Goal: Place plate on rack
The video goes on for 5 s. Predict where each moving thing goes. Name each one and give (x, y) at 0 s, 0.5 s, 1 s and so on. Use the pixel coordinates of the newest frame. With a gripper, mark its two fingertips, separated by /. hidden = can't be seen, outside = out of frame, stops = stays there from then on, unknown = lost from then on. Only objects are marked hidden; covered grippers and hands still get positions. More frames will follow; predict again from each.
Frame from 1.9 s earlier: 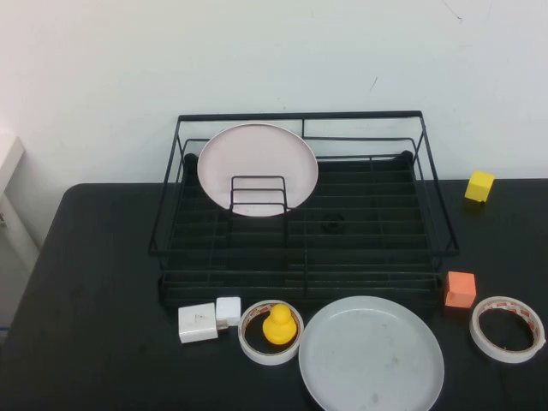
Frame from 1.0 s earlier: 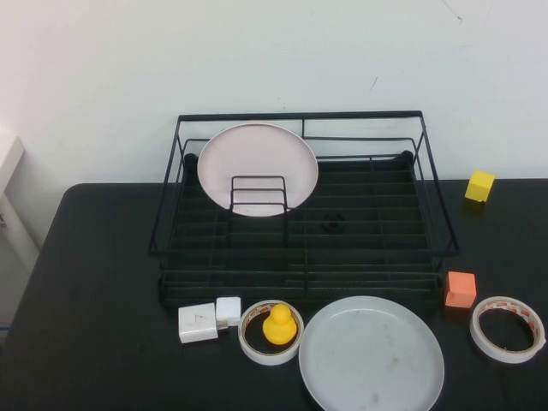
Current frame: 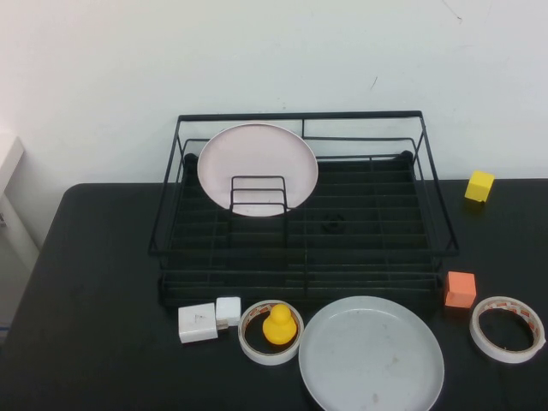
gray plate: (372, 358) (372, 358) (372, 358) (372, 358) (372, 358) (372, 358) (372, 358) (367, 359) (335, 351) (297, 342) (258, 332)
robot's left gripper: outside outside outside outside (107, 343)/(107, 343) (119, 354)/(119, 354) (119, 399)/(119, 399) (118, 400)/(118, 400) (130, 397)/(130, 397) (167, 352)/(184, 343) (165, 339)/(185, 335)
robot's right gripper: outside outside outside outside (474, 295)/(474, 295) (443, 360)/(443, 360) (433, 383)/(459, 376) (410, 375)/(435, 373) (416, 383)/(416, 383) (381, 311)/(381, 311) (331, 302)/(331, 302)

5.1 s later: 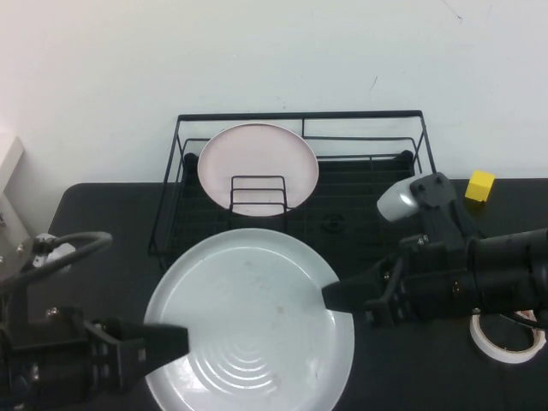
gray plate: (249, 330) (236, 309) (216, 251) (233, 168) (253, 143) (262, 152) (263, 166) (259, 188) (259, 185) stops
robot's left gripper: (170, 340)/(178, 339) (168, 326)/(174, 327) (131, 222)/(138, 227) (147, 95)/(153, 103) (219, 120)/(221, 128) (230, 118)/(233, 125) (235, 135)/(237, 142) (233, 129)/(245, 162) (219, 93)/(233, 115) outside (61, 185)/(61, 185)
robot's right gripper: (325, 296)/(325, 296) (296, 285)/(311, 269) (371, 126)/(383, 107) (503, 244)/(503, 242) outside outside outside outside outside outside outside

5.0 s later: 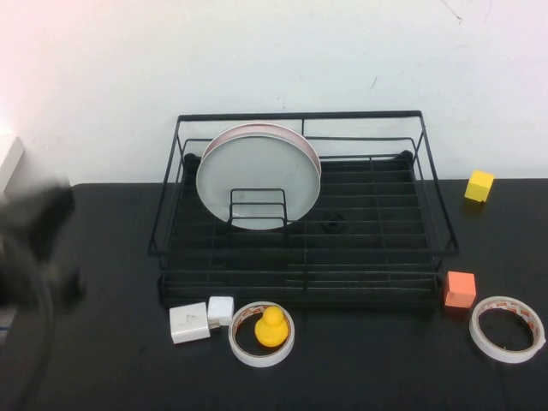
robot's left gripper: (61, 185)/(61, 185) (88, 285)/(88, 285) (89, 287)/(89, 287) outside outside outside outside stops

